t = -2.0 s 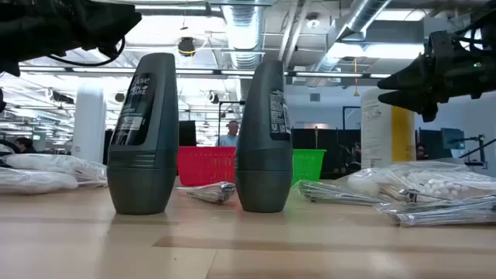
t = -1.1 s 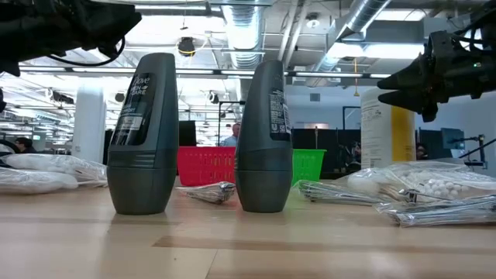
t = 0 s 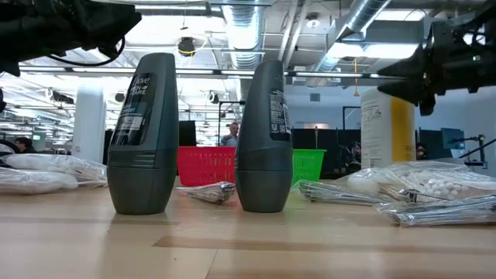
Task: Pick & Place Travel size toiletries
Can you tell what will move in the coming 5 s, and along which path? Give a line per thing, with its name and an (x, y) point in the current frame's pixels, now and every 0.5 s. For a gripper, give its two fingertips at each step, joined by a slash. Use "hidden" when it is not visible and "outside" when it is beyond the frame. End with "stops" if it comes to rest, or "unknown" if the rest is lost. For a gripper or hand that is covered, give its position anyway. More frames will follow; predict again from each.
dark grey deodorant bottle: (144, 136) (144, 136) (144, 136) (144, 136) (144, 136) (144, 136) (144, 136) (144, 123) (171, 79) (195, 104) (215, 124)
robot's left gripper: (142, 17)/(138, 11) (137, 13)/(129, 2) outside (176, 40)/(139, 11) (186, 82)/(141, 53) (186, 104)/(143, 74) (199, 137)/(158, 114) (188, 141)/(158, 123) (218, 70)/(210, 56) (230, 109)/(234, 104) (226, 131)/(232, 129)
robot's right gripper: (375, 71)/(376, 85) (384, 39)/(377, 56) (380, 26)/(371, 44) (364, 22)/(354, 42) (354, 26)/(343, 49) (354, 27)/(343, 49) (354, 28)/(343, 49) (354, 28)/(343, 49) (354, 28)/(344, 50) (353, 24)/(343, 46) (353, 22)/(342, 43)

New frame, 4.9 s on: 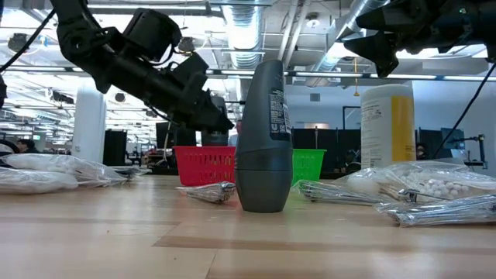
dark grey deodorant bottle: (215, 124) (214, 123) (218, 140) hidden hidden hidden hidden hidden hidden hidden hidden
red plastic basket: (210, 166) (210, 166) (210, 166) (206, 166) (202, 166) stops
robot's left gripper: (227, 131)/(232, 129) (224, 132)/(231, 130) (224, 131)/(231, 129) (226, 127)/(233, 124) (231, 82)/(223, 66) (218, 68)/(205, 50) stops
robot's right gripper: (353, 23)/(343, 44) (353, 21)/(342, 43) (353, 21)/(342, 43) (353, 21)/(342, 43) (353, 22)/(342, 43) (353, 20)/(342, 42) (333, 7)/(314, 38) (284, 57)/(271, 80) (282, 93)/(268, 110) (237, 125)/(228, 140) (231, 115)/(224, 126)

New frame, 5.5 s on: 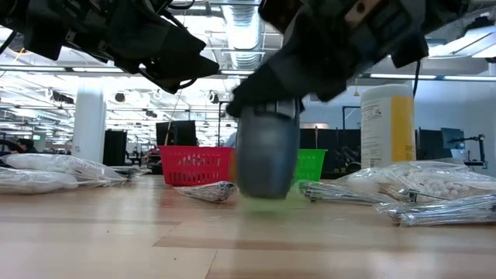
dark grey deodorant bottle: (268, 123) (275, 45) (264, 32) (244, 31) (237, 37) (236, 46) (233, 71) (216, 101) (196, 130) (184, 147) hidden
robot's left gripper: (217, 69)/(205, 52) (217, 69)/(205, 52) (233, 67)/(231, 50) (245, 60)/(245, 35) (257, 66)/(259, 52) (254, 75)/(257, 63) (242, 101)/(248, 94) (213, 138)/(224, 135) (211, 142)/(227, 136) (205, 132)/(214, 130) (157, 129)/(162, 131)
robot's right gripper: (236, 93)/(230, 106) (248, 16)/(243, 31) (237, 13)/(235, 24) (225, 12)/(225, 21) (218, 13)/(219, 21) (218, 8)/(219, 27) (226, 16)/(232, 39) (254, 20)/(257, 39) (256, 22)/(258, 41) (262, 23)/(262, 44) (264, 16)/(262, 38)

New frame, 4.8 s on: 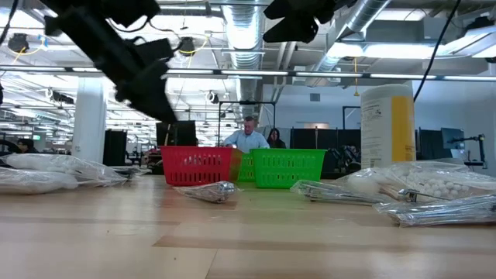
round black mirror in clear wrapper: (124, 172) (124, 172) (122, 173) (118, 170) (124, 162) (140, 143) (174, 103) (198, 84) (214, 74) (219, 70) (228, 80)
robot's left gripper: (170, 123)/(176, 123) (151, 147)/(156, 151) (141, 169)/(144, 176) (139, 179)/(139, 179) (150, 153)/(150, 153) (165, 106)/(165, 106) (189, 68)/(189, 68) (220, 43)/(220, 43) (230, 29)/(230, 29) (230, 28)/(230, 28) (228, 38)/(229, 36)
robot's right gripper: (264, 17)/(262, 39) (264, 17)/(263, 40) (264, 17)/(263, 40) (264, 16)/(263, 39) (264, 17)/(262, 39) (265, 23)/(263, 44) (260, 41)/(259, 58) (234, 28)/(238, 45) (221, 36)/(226, 49) (222, 41)/(222, 42) (225, 52)/(225, 52)

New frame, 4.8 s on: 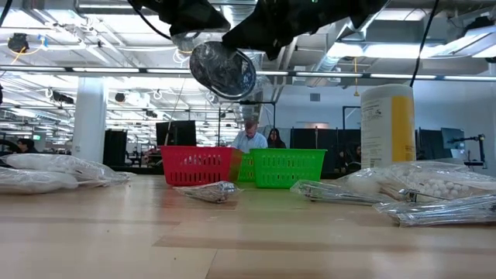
round black mirror in clear wrapper: (221, 69) (239, 98) (257, 117) (258, 142) (250, 146) hidden hidden hidden hidden hidden hidden
robot's left gripper: (230, 30)/(230, 30) (224, 34)/(227, 29) (223, 27)/(224, 19) (230, 47)/(232, 40) (229, 44)/(231, 38) (230, 44)/(231, 38) (230, 44)/(231, 38) (228, 46)/(230, 40) (174, 89)/(176, 89) (119, 128)/(115, 125) (66, 144)/(48, 139)
robot's right gripper: (222, 43)/(222, 43) (234, 74)/(234, 74) (251, 99)/(251, 99) (248, 124)/(248, 124) (239, 131)/(239, 131) (238, 130)/(240, 131) (236, 128)/(242, 132) (234, 128)/(239, 131) (228, 113)/(231, 118) (238, 89)/(237, 99) (231, 76)/(229, 88)

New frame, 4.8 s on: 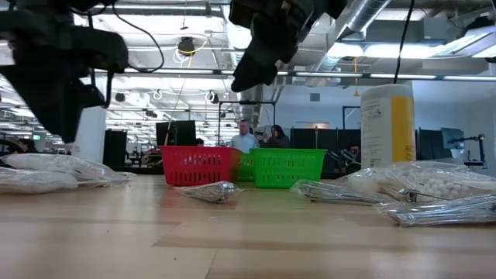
white vanity pack: (64, 169) (64, 171) (68, 167) (94, 115) (132, 39) (140, 34) (141, 29) (145, 33) (176, 61) (222, 102) (252, 124)
robot's left gripper: (70, 143)/(59, 137) (71, 154)/(48, 154) (60, 175)/(55, 176) (96, 108)/(96, 108) (124, 12)/(124, 12) (132, 7)/(132, 7) (135, 0)/(135, 0) (143, 6)/(141, 4) (142, 30)/(137, 21) (149, 38)/(145, 30) (156, 48)/(152, 42)
robot's right gripper: (235, 79)/(232, 90) (225, 72)/(224, 84) (225, 72)/(224, 83) (219, 67)/(218, 77) (197, 39)/(196, 51) (188, 24)/(185, 39) (185, 26)/(184, 32) (185, 33)/(185, 33) (208, 53)/(208, 53) (242, 96)/(242, 96) (266, 116)/(266, 116)

